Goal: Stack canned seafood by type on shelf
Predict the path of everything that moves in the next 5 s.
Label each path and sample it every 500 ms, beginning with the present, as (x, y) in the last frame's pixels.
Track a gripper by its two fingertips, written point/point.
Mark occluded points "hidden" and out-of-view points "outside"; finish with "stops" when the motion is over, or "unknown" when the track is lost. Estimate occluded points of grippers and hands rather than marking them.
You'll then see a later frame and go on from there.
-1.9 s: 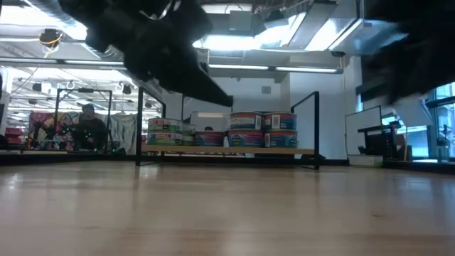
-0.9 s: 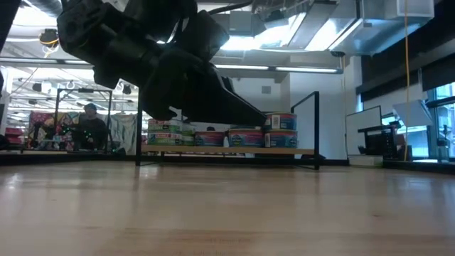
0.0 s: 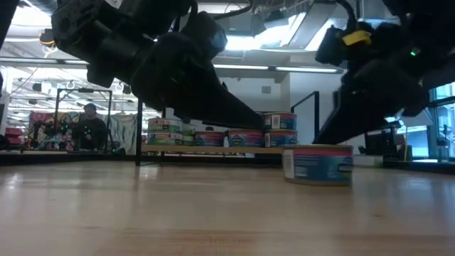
blue and pink seafood can: (318, 165) (313, 165) (313, 165) (315, 163) (316, 160) (312, 155) (309, 151) (310, 147) (306, 146) (300, 145) (295, 144)
robot's left gripper: (261, 124)/(259, 120) (289, 95)/(291, 89) (309, 132)/(310, 129) (309, 147)/(311, 148) (306, 162)/(308, 160) (302, 161)/(304, 155) (302, 157)/(304, 151) (272, 114)/(274, 111) (254, 101)/(255, 95) (266, 110)/(262, 107) (282, 88)/(280, 86)
robot's right gripper: (322, 152)/(321, 150) (400, 59)/(384, 64) (398, 111)/(369, 110) (370, 141)/(340, 124) (344, 172)/(316, 131) (332, 178)/(309, 137) (323, 169)/(312, 148) (328, 166)/(318, 146) (317, 160)/(311, 145) (308, 151)/(302, 141) (306, 151)/(301, 141)

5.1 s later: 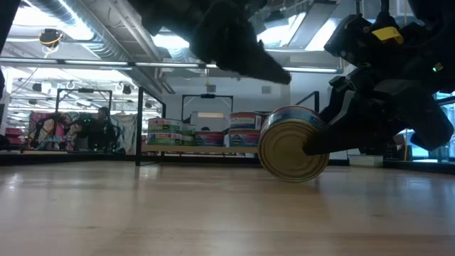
blue and pink seafood can: (294, 144) (294, 144) (294, 144) (293, 143) (287, 136) (262, 106) (224, 63) (215, 92) (213, 111) (211, 118) (210, 120)
robot's left gripper: (287, 80)/(286, 78) (280, 83)/(279, 83) (276, 91)/(272, 90) (287, 119)/(280, 134) (287, 121)/(283, 130) (270, 100)/(265, 108) (216, 41)/(218, 46) (210, 83)/(214, 90) (212, 101)/(216, 110) (210, 106)/(214, 114) (210, 108)/(214, 116)
robot's right gripper: (306, 151)/(301, 141) (306, 151)/(301, 141) (306, 151)/(301, 141) (304, 150)/(300, 139) (301, 145)/(298, 136) (307, 120)/(296, 110) (327, 108)/(312, 100) (330, 115)/(314, 105) (333, 124)/(318, 113) stops

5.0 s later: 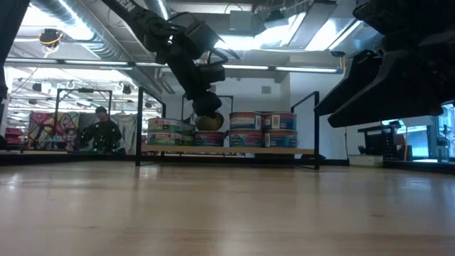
robot's left gripper: (209, 108)/(214, 116) (207, 111)/(214, 120) (208, 114)/(215, 122) (213, 95)/(221, 101) (191, 84)/(195, 83) (166, 105)/(167, 105) (150, 114)/(151, 121) (147, 113)/(144, 120) stops
robot's right gripper: (332, 123)/(317, 112) (332, 123)/(317, 112) (332, 123)/(317, 112) (332, 123)/(317, 112) (321, 92)/(320, 83) (351, 94)/(354, 92) (362, 111)/(362, 111) (368, 133)/(369, 133) (363, 132)/(364, 132) (363, 145)/(364, 145) (364, 150)/(365, 150)

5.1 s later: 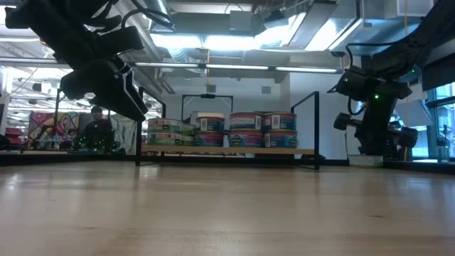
green and white tuna can: (365, 161) (365, 161) (368, 161) (385, 162) (390, 164) (390, 164) (375, 164) (332, 165) (272, 165) (216, 165) (194, 164)
robot's left gripper: (147, 112)/(143, 119) (147, 112)/(143, 119) (147, 112)/(143, 119) (147, 112)/(143, 119) (147, 112)/(143, 119) (147, 112)/(143, 119) (147, 112)/(143, 119) (148, 112)/(143, 120) (153, 110)/(148, 114) (181, 122)/(177, 127) (194, 130)/(188, 132)
robot's right gripper: (364, 150)/(365, 150) (363, 152)/(364, 152) (367, 156)/(368, 156) (395, 159)/(396, 159) (401, 158)/(402, 157) (399, 159)/(400, 158) (384, 161)/(385, 161) (347, 159)/(347, 159) (289, 168)/(289, 168) (229, 161)/(230, 161) (209, 115)/(210, 115)

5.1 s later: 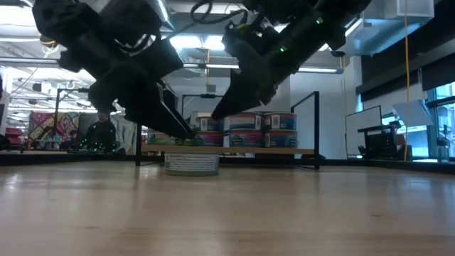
green and white tuna can: (191, 164) (191, 164) (194, 164) (197, 161) (198, 159) (197, 158) (196, 154) (198, 151) (213, 116) (202, 115) (203, 127)
robot's left gripper: (193, 135)/(186, 136) (191, 141)/(184, 141) (192, 151)/(186, 153) (195, 163)/(189, 162) (191, 161)/(186, 158) (190, 161)/(185, 156) (191, 159)/(187, 154) (194, 151)/(191, 143) (170, 144)/(165, 138) (129, 161)/(122, 156) (127, 160)/(121, 155)
robot's right gripper: (213, 115)/(213, 115) (209, 112)/(209, 113) (196, 121)/(207, 123) (203, 148)/(206, 138) (218, 166)/(210, 134) (222, 175)/(208, 141) (213, 187)/(199, 157) (208, 173)/(204, 159) (218, 130)/(214, 117) (204, 113)/(206, 102) (207, 138)/(209, 129)

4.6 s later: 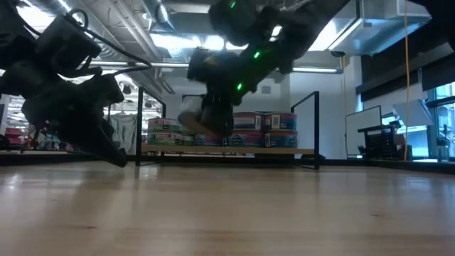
green and white tuna can: (198, 117) (204, 130) (206, 138) stops
green Bumble Bee tuna can: hidden hidden hidden hidden hidden hidden hidden (279, 174) (255, 171) (224, 169) (213, 166)
robot's left gripper: (125, 164)/(120, 160) (128, 159)/(123, 153) (129, 159)/(123, 153) (130, 157)/(124, 151) (159, 108)/(151, 100) (165, 92)/(157, 84) (165, 93)/(157, 85) (164, 96)/(156, 89) (182, 114)/(176, 108) (201, 142)/(194, 139) (206, 159)/(200, 160)
robot's right gripper: (199, 117)/(202, 107) (208, 139)/(210, 130) (202, 146)/(210, 127) (224, 96)/(222, 87) outside outside outside (331, 177)/(331, 177) (209, 153)/(209, 153) (225, 104)/(225, 104) (229, 141)/(220, 136)

